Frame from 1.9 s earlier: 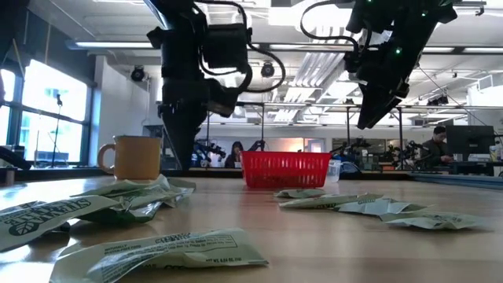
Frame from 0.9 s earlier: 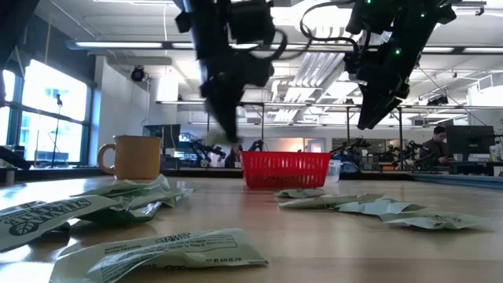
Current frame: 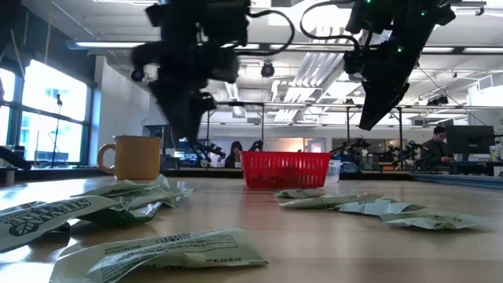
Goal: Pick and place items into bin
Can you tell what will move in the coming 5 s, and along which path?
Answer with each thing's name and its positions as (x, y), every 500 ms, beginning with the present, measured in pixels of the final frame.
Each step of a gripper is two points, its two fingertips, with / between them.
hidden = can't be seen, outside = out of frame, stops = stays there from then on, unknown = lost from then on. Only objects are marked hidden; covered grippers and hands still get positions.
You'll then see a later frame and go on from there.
light green stevia packet: (170, 187) (170, 187) (196, 168) (235, 139) hidden hidden hidden hidden hidden hidden hidden
light green stevia packet: (358, 198) (358, 198) (358, 198) (358, 198) (358, 198) (358, 198) (365, 178) (372, 158) (359, 142) (288, 145) hidden
robot's left gripper: (191, 147)/(178, 140) (176, 188)/(159, 189) (200, 182)/(199, 183) (272, 110)/(272, 110) (230, 132)/(230, 129) (168, 125)/(162, 121) (154, 94)/(149, 88) (150, 93)/(144, 87) (154, 92)/(150, 87) (136, 105)/(134, 96) (138, 97)/(117, 88)
robot's right gripper: (361, 129)/(365, 129) (361, 128)/(365, 130) (361, 129)/(366, 130) (362, 130)/(369, 130) (365, 122)/(366, 131) (365, 156)/(393, 174) (341, 206)/(377, 201) (359, 212)/(365, 210) (355, 126)/(355, 126) (287, 138)/(294, 139) (292, 118)/(305, 122)

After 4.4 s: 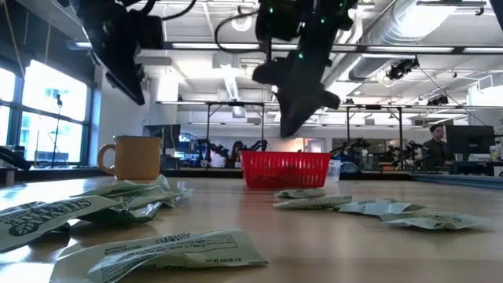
light green stevia packet: (151, 187) (151, 187) (151, 187) (151, 187) (168, 181) (207, 159) (251, 119) hidden hidden hidden hidden
light green stevia packet: (434, 220) (434, 220) (434, 220) (434, 220) (434, 220) (434, 220) (434, 220) (434, 220) (434, 220) (434, 218) (430, 193)
light green stevia packet: (379, 208) (379, 208) (379, 208) (379, 208) (379, 208) (379, 208) (379, 208) (379, 208) (379, 208) (379, 207) (374, 197)
light green stevia packet: (161, 192) (161, 192) (161, 192) (161, 192) (169, 188) (175, 192) stops
light green stevia packet: (171, 197) (171, 197) (171, 197) (171, 197) (181, 193) (195, 197) (200, 200) stops
robot's left gripper: (142, 103)/(140, 95) (130, 99)/(113, 90) (153, 147)/(122, 144) (168, 169)/(139, 174) (175, 198)/(151, 205) (197, 174)/(194, 176) (267, 110)/(267, 111) (256, 129)/(254, 130) (198, 100)/(190, 90) (129, 128)/(120, 118) (112, 120)/(103, 110)
robot's right gripper: (283, 135)/(287, 136) (284, 122)/(296, 123) (333, 107)/(355, 117) (368, 108)/(385, 108) (371, 112)/(383, 108) (373, 111)/(388, 107) (431, 107)/(442, 95) (477, 97)/(469, 100) outside/(459, 179) (457, 209)/(394, 193) outside/(431, 241)

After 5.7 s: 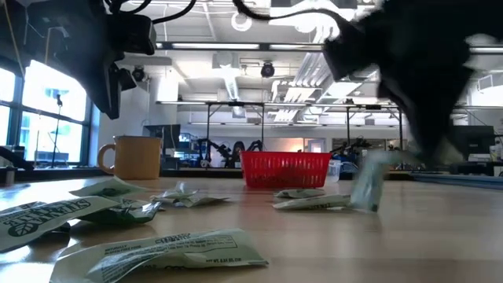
light green stevia packet: (369, 182) (367, 189) (366, 195) (365, 200) stops
light green stevia packet: (110, 187) (110, 187) (110, 187) (110, 187) (110, 187) (110, 187) (120, 172) (130, 157) (116, 193) (120, 191) (141, 183)
light green stevia packet: (132, 201) (132, 201) (132, 201) (132, 201) (132, 201) (132, 201) (130, 187) (128, 173) (145, 193) stops
light green stevia packet: (176, 193) (176, 193) (176, 193) (176, 193) (176, 193) (176, 193) (181, 193) (186, 193) stops
light green stevia packet: (200, 200) (200, 200) (200, 200) (200, 200) (200, 200) (200, 200) (207, 199) (215, 198) stops
robot's left gripper: (116, 118)/(107, 110) (115, 119)/(106, 112) (90, 123)/(75, 113) (115, 129)/(92, 121) (133, 151)/(88, 146) (131, 192)/(97, 200) (126, 180)/(124, 180) (130, 136)/(127, 135) (133, 156)/(100, 156) (97, 194)/(64, 198) (119, 190)/(117, 190)
robot's right gripper: (430, 163)/(429, 162) (307, 132)/(308, 132) (294, 132)/(304, 137) (382, 127)/(369, 121) (410, 121)/(391, 112) (440, 162)/(415, 141) (426, 164)/(405, 144) (403, 160)/(393, 139) stops

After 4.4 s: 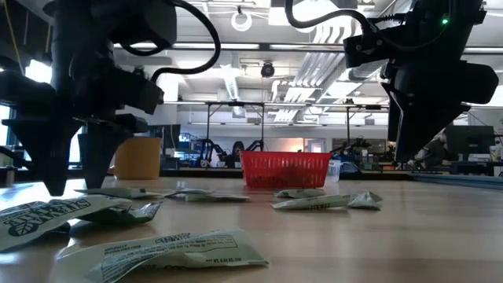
light green stevia packet: (365, 200) (365, 200) (365, 200) (365, 200) (365, 200) (365, 200) (358, 188) (321, 139) (283, 146) hidden hidden
light green stevia packet: (116, 193) (137, 184) (209, 156) (276, 128) hidden hidden hidden hidden hidden hidden hidden
light green stevia packet: (314, 203) (314, 203) (314, 203) (314, 203) (314, 203) (314, 203) (310, 203) (296, 203) stops
robot's left gripper: (96, 193)/(58, 198) (117, 193)/(114, 194) (185, 131)/(184, 131) (263, 140)/(264, 141) (178, 119)/(164, 105) (105, 106)/(98, 91) (101, 102)/(96, 89) (106, 102)/(100, 90) (103, 127)/(91, 118) (137, 165)/(111, 166) (150, 190)/(116, 197)
robot's right gripper: (400, 160)/(391, 141) (400, 161)/(391, 141) (411, 168)/(405, 147) (452, 193)/(440, 169) (473, 201)/(396, 181) (403, 193)/(347, 186) (374, 216)/(350, 210) (322, 136)/(322, 136) (285, 132)/(290, 133) (327, 131)/(317, 127) (348, 135)/(338, 131)

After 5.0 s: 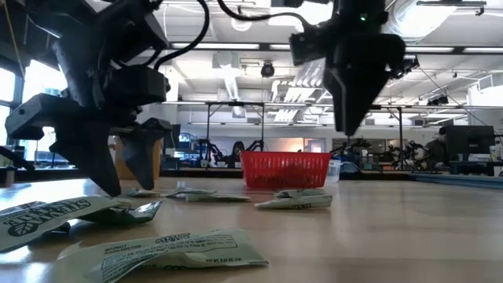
light green stevia packet: (143, 193) (196, 150) hidden hidden hidden hidden hidden hidden hidden hidden hidden
light green stevia packet: (300, 193) (300, 193) (300, 193) (300, 193) (300, 193) (304, 191) (317, 183) hidden hidden hidden hidden
light green stevia packet: (104, 202) (104, 202) (104, 202) (104, 202) (104, 202) (104, 202) (104, 202) (104, 202) (104, 202) (141, 173) (203, 124)
robot's left gripper: (150, 190)/(116, 197) (201, 150)/(198, 151) (265, 132)/(263, 133) (200, 108)/(196, 99) (129, 104)/(127, 94) (112, 107)/(109, 96) (109, 124)/(102, 114) (102, 158)/(78, 152) (112, 181)/(73, 183) (130, 204)/(90, 215) (178, 146)/(175, 147)
robot's right gripper: (348, 135)/(338, 131) (416, 151)/(403, 143) (388, 140)/(377, 142) (343, 136)/(326, 137) (340, 180)/(314, 177) (313, 216)/(301, 209) (306, 166)/(305, 166) (284, 127)/(287, 127) (323, 130)/(319, 125) (384, 167)/(366, 152) (381, 134)/(385, 125)

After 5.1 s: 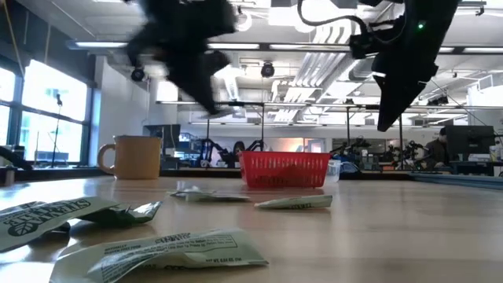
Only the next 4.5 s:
light green stevia packet: (296, 203) (296, 203) (293, 201) (289, 200) (289, 189) (292, 173) (294, 156) stops
light green stevia packet: (190, 193) (190, 193) (190, 193) (190, 193) (191, 193) (192, 193) (193, 193) (242, 142) hidden hidden
robot's left gripper: (214, 117)/(213, 117) (262, 130)/(261, 131) (188, 129)/(180, 124) (173, 134)/(164, 131) (201, 135)/(191, 132) (206, 155)/(179, 156) (193, 199)/(177, 205) (263, 118)/(263, 119) (207, 126)/(197, 112) (113, 111)/(102, 97)
robot's right gripper: (381, 130)/(388, 122) (357, 131)/(354, 133) (315, 132)/(296, 149) (318, 229)/(311, 215) (316, 138)/(316, 138) (303, 133)/(307, 130) (352, 122)/(347, 117) (378, 110)/(377, 108) (316, 128)/(304, 127) (234, 188)/(219, 176)

